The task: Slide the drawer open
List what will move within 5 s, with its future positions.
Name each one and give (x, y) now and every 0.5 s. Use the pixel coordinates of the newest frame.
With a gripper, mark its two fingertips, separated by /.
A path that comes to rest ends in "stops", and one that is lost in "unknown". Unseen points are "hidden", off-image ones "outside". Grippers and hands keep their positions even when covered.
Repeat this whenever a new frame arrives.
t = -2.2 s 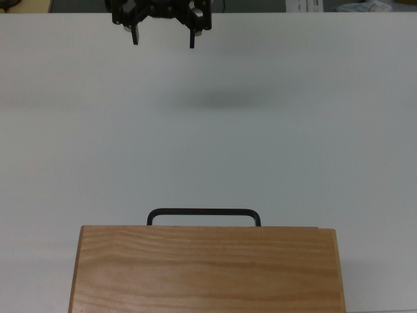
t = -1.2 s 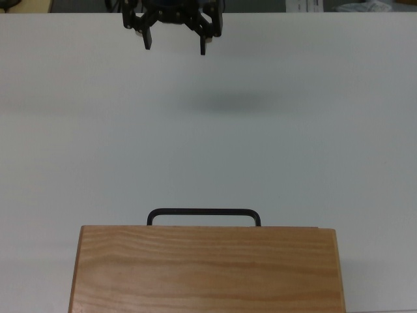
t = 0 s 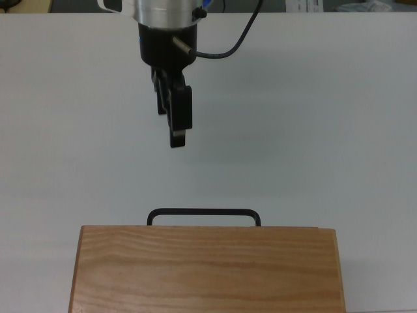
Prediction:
wooden drawer with black handle: (207, 302) (207, 302) (207, 302) (207, 298) (207, 289) (207, 279) (207, 271) stops
gripper: (165, 116)/(177, 146) (171, 164)/(180, 191) (179, 196)/(187, 220) (183, 213)/(186, 220) (184, 209)/(186, 216) (189, 169)/(190, 175) (190, 126)/(191, 131) (188, 122)/(189, 127) (188, 117)/(190, 123) (186, 132)/(189, 147) (176, 148)/(183, 179)

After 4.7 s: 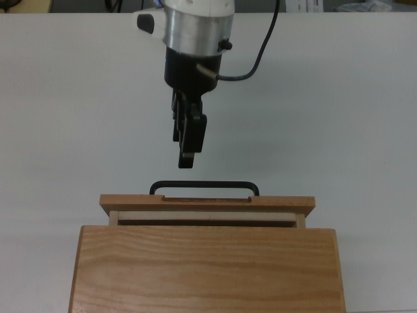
wooden drawer with black handle: (207, 271) (207, 271) (207, 267) (208, 248) (208, 221) (208, 188) (209, 166) (209, 160) stops
gripper: (180, 143)/(185, 166) (175, 155)/(182, 185) (174, 180)/(179, 203) (182, 184)/(184, 189) (182, 156)/(183, 159) (184, 121)/(185, 124) (185, 105)/(186, 107) (191, 88)/(194, 96) (190, 71)/(203, 92) (186, 41)/(225, 60) (175, 24)/(222, 31)

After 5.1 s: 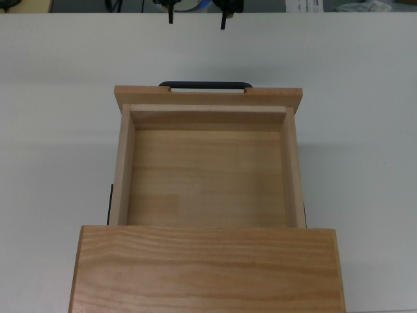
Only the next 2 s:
gripper: (174, 22)/(221, 27) (167, 10)/(215, 11) outside stops

